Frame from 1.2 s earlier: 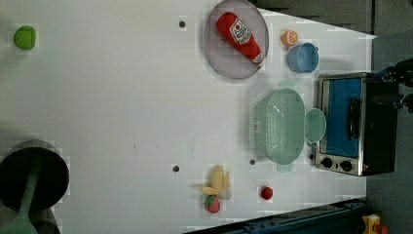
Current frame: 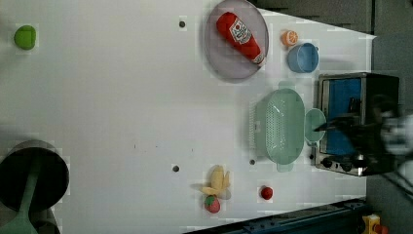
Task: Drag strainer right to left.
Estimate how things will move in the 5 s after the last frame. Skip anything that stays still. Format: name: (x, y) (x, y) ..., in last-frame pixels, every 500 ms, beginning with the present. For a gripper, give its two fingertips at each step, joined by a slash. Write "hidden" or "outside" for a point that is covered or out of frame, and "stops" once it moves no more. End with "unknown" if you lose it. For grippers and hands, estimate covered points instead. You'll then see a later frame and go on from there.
green oval strainer: (281, 126) (281, 126) (273, 128) (266, 128) (262, 126) (235, 132) (209, 137) (191, 134) (170, 134) (161, 133) (163, 130)
black robot gripper: (314, 131)/(325, 164) (276, 128)/(285, 154) (257, 114)/(262, 140) (243, 114)/(247, 140) (235, 111)/(238, 138) (210, 115)/(213, 144) (185, 118)/(188, 149) (165, 115)/(169, 147) (145, 118)/(148, 151) (134, 115)/(138, 149) (136, 118)/(143, 152)

